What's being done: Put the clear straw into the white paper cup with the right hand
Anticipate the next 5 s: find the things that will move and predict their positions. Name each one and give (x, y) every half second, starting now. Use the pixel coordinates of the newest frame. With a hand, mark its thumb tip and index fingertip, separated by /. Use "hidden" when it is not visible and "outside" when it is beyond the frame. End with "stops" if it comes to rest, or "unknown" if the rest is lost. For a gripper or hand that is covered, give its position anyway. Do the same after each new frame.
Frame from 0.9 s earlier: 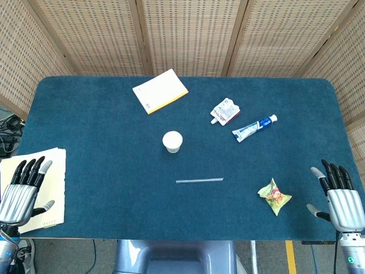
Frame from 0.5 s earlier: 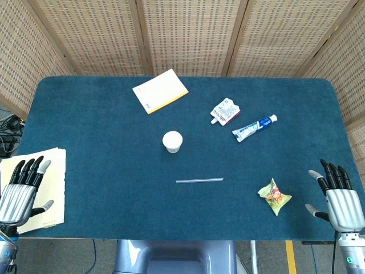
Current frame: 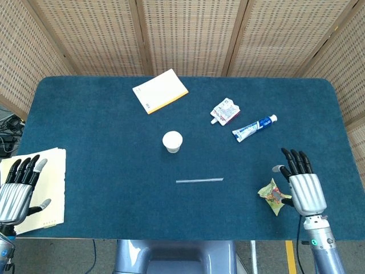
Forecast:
clear straw: (200, 180) (200, 180) (200, 180) (200, 180) (200, 180) (200, 180) (199, 181) (199, 177) (199, 150) (194, 128) (185, 118)
right robot hand: (273, 192)/(273, 170) (225, 184)/(225, 165) (208, 181)/(209, 168) (199, 182)/(200, 173) (198, 185)/(198, 177) (196, 186)/(197, 178) (196, 184)/(196, 179) (196, 179)/(196, 175) (198, 153)/(198, 148) (194, 129)/(194, 123) (185, 120)/(185, 115)

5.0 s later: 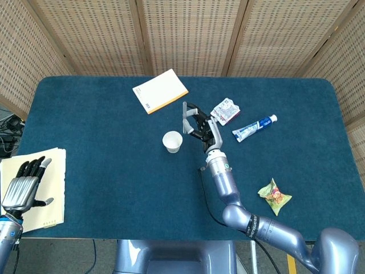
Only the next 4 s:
clear straw: (185, 118) (180, 121) (172, 127) (171, 127) (171, 131) (168, 138) (163, 143) stops
right robot hand: (185, 120)/(185, 115) (180, 123)/(180, 119) (172, 128)/(172, 124) (171, 129)/(171, 125) (170, 131)/(171, 125) (169, 136)/(171, 125) (181, 139)/(185, 119) (226, 152)/(231, 120) (265, 170)/(267, 131)

